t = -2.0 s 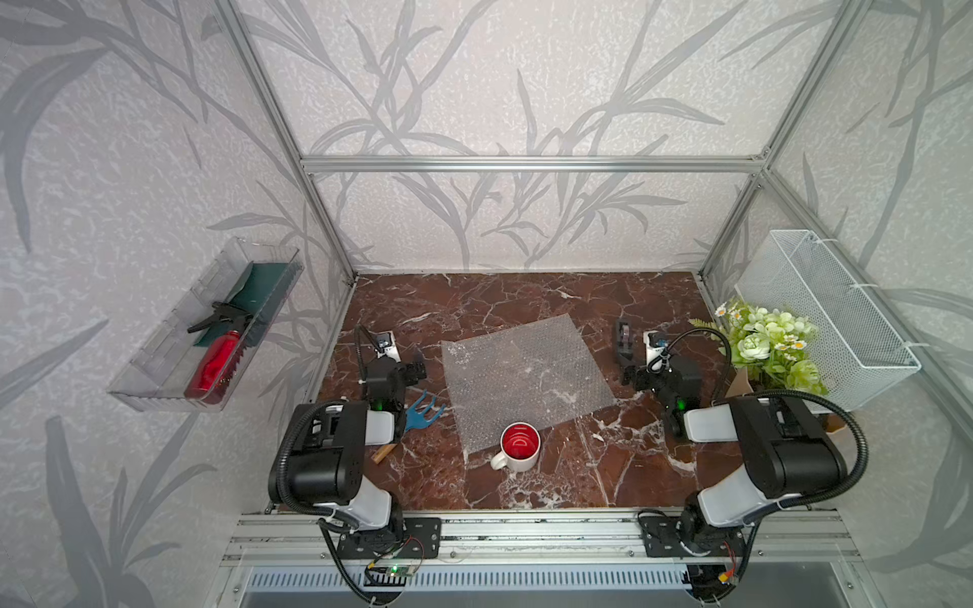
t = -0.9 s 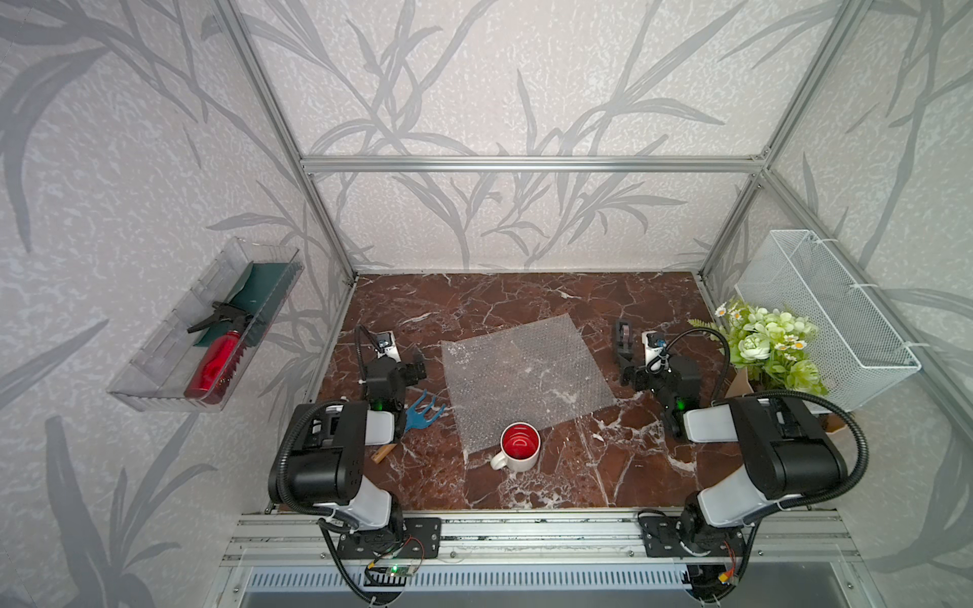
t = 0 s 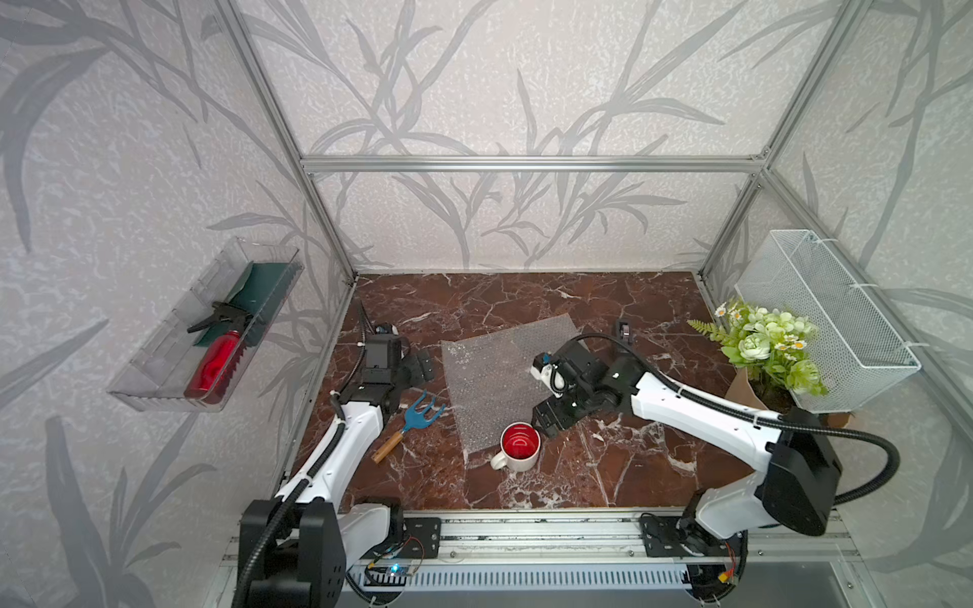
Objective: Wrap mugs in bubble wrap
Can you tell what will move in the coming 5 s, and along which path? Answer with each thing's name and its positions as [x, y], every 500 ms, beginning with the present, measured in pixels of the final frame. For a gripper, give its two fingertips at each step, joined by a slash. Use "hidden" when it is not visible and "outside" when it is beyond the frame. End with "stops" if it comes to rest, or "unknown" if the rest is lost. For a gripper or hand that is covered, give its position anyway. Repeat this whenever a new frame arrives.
white mug with red interior: [518, 447] [518, 447] [515, 448] [515, 415] [524, 387] [526, 372] [524, 378] stops
robot's left gripper: [392, 370]/[427, 359] [393, 372]/[428, 361] [394, 373]/[429, 361] [397, 375]/[433, 364] [397, 376]/[433, 365] [396, 377]/[432, 365] [395, 378]/[431, 367] [395, 380]/[431, 368] [432, 410]/[467, 400] stops
robot's right gripper: [534, 424]/[559, 407] [519, 440]/[535, 425] [526, 436]/[528, 435] [522, 383]/[524, 381] [539, 379]/[542, 378] [544, 381]/[546, 382] [538, 384]/[540, 386] [527, 379]/[547, 390] [571, 381]/[601, 389] [586, 381]/[608, 389] [592, 386]/[609, 391]

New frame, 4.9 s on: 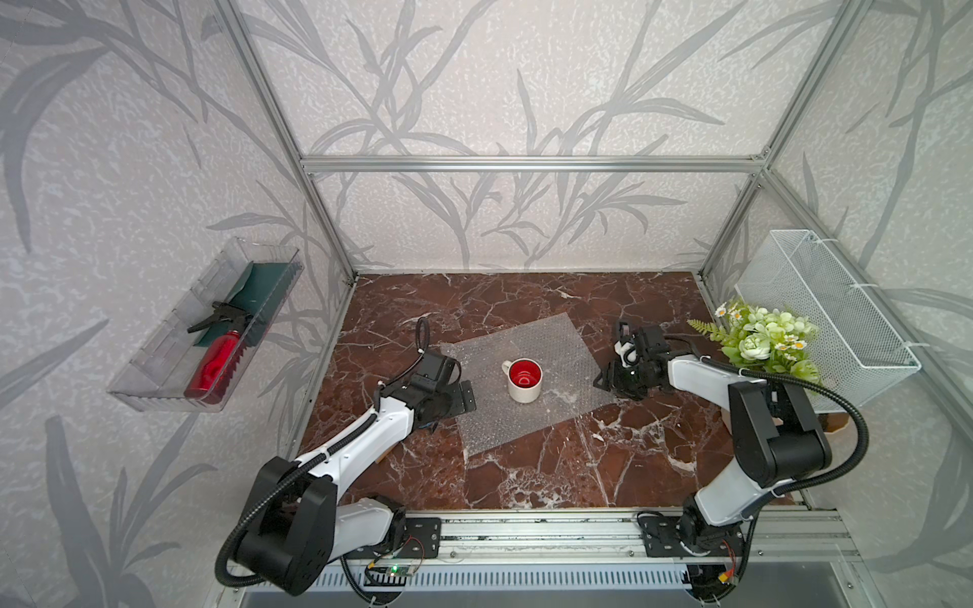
robot's left gripper: [436, 409]/[470, 398] [438, 401]/[472, 391] [435, 385]/[470, 377] [432, 369]/[464, 360] [440, 364]/[471, 355] [443, 362]/[474, 353] [450, 352]/[479, 345] [473, 340]/[477, 339] [484, 332]/[484, 332] [499, 347]/[499, 347] [522, 363]/[522, 363]
robot's right gripper: [593, 385]/[611, 391] [589, 395]/[593, 396] [592, 398]/[593, 398] [554, 381]/[555, 381] [524, 377]/[535, 378] [515, 379]/[533, 379] [507, 380]/[528, 380] [506, 380]/[528, 380] [505, 378]/[527, 380] [512, 365]/[534, 370] [531, 354]/[552, 361]

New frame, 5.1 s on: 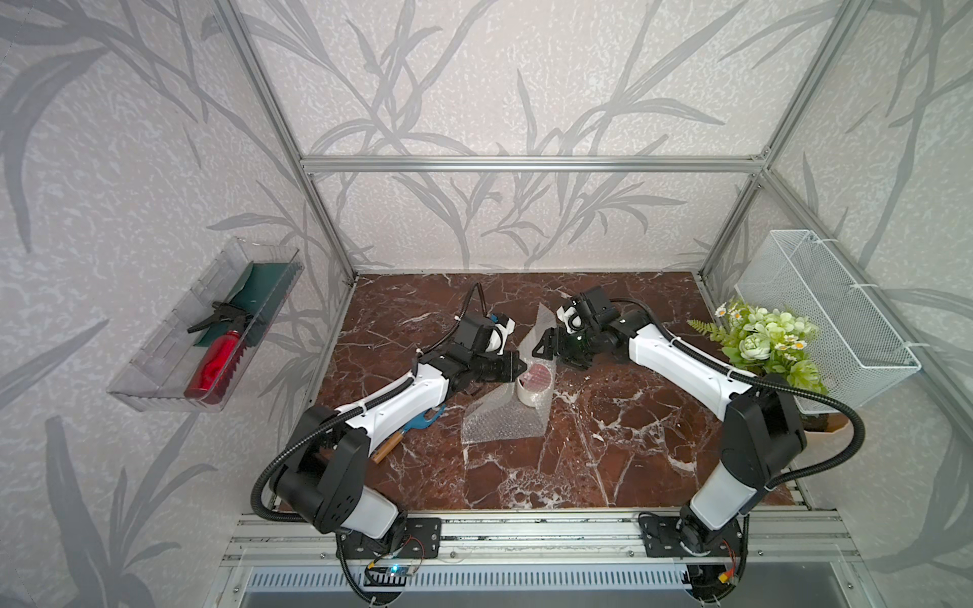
robot's right gripper: [532, 354]/[553, 361] [535, 368]/[552, 376] [529, 369]/[534, 372] [534, 375]/[534, 375] [536, 377]/[536, 377] [537, 378]/[537, 378] [551, 370]/[563, 376] [565, 338]/[583, 349] [557, 317]/[574, 329] [558, 299]/[571, 306] [565, 315]/[565, 315]

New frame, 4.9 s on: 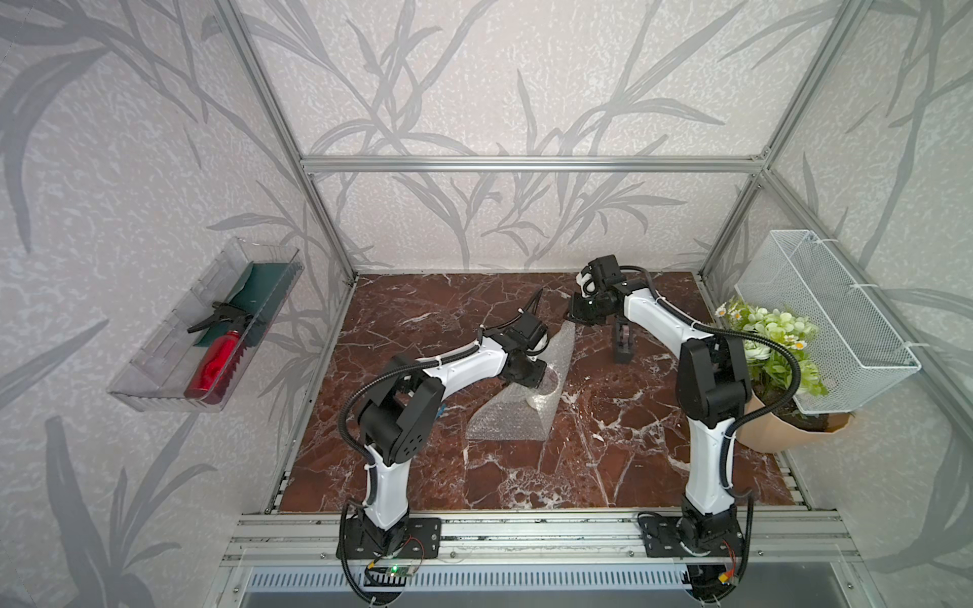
clear bubble wrap sheet: [531, 388] [529, 391] [524, 397] [521, 403] [519, 403] [520, 406] [520, 406] [521, 404] [529, 399] [534, 397] [538, 392]
robot's left gripper: [529, 377]/[535, 380] [529, 377]/[534, 379] [529, 378]/[534, 380] [524, 377]/[532, 380] [515, 364]/[523, 365] [490, 387]/[501, 387] [477, 427]/[497, 428] [488, 437]/[490, 437] [507, 401]/[507, 401] [515, 389]/[515, 389] [524, 381]/[524, 381]
robot's right gripper: [563, 313]/[567, 314] [570, 329]/[570, 329] [550, 387]/[550, 387] [545, 384]/[545, 385] [534, 386]/[534, 386] [524, 389]/[524, 389] [523, 390]/[524, 390] [522, 390]/[523, 390] [521, 393]/[526, 393] [526, 389]/[539, 388] [550, 363]/[569, 364]

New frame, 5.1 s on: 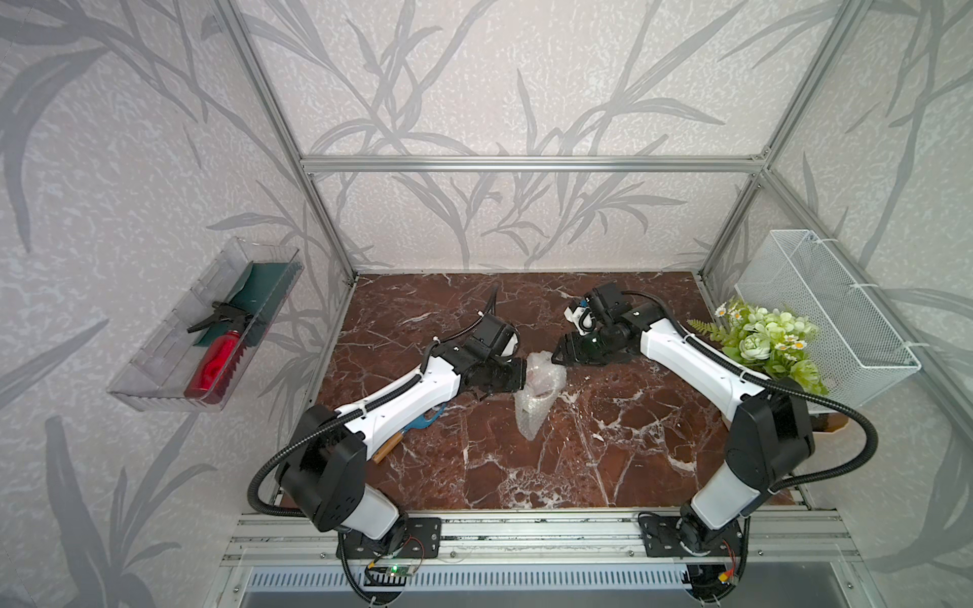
robot's left gripper: [524, 382]/[524, 382] [531, 377]/[531, 377] [536, 380]/[536, 380] [540, 375]/[540, 375] [546, 370]/[546, 370] [547, 370]/[547, 370] [546, 370]/[547, 370] [537, 363]/[550, 361] [528, 346]/[541, 346] [514, 364]/[527, 364] [523, 367]/[533, 367]
robot's right gripper: [551, 361]/[570, 361] [548, 367]/[552, 367] [542, 370]/[544, 370] [545, 373]/[549, 373] [551, 377]/[565, 375] [556, 366]/[571, 368] [546, 369]/[559, 369] [546, 370]/[559, 370] [542, 371]/[555, 371] stops

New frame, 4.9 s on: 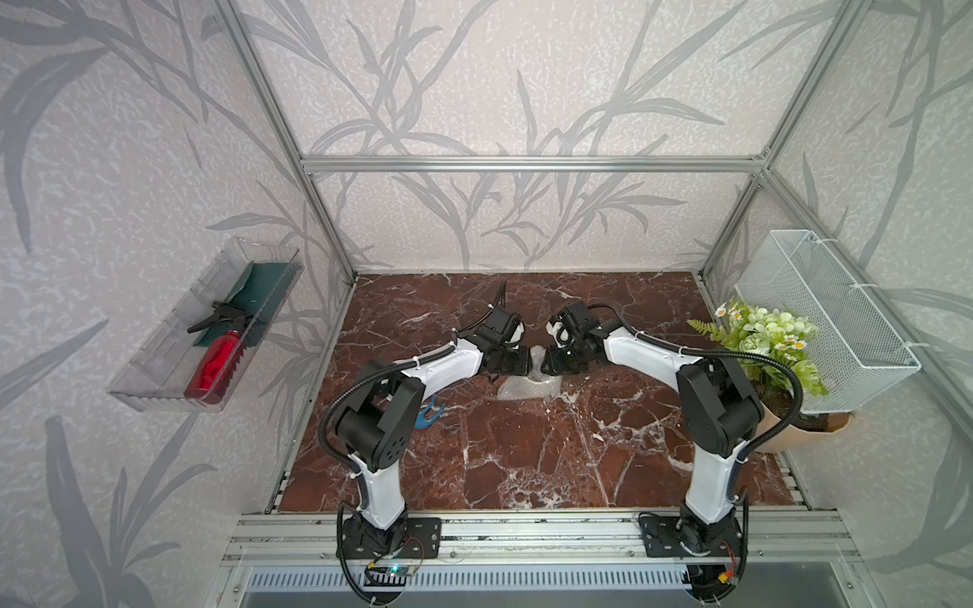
robot's right gripper: [541, 370]/[550, 370] [540, 373]/[556, 373] [546, 377]/[567, 376] [549, 377]/[570, 376] [544, 375]/[560, 375] [543, 376]/[559, 376] [544, 377]/[562, 377] [556, 365]/[581, 367] [612, 329]/[632, 337] [625, 329]/[634, 335] [622, 335]/[629, 340]

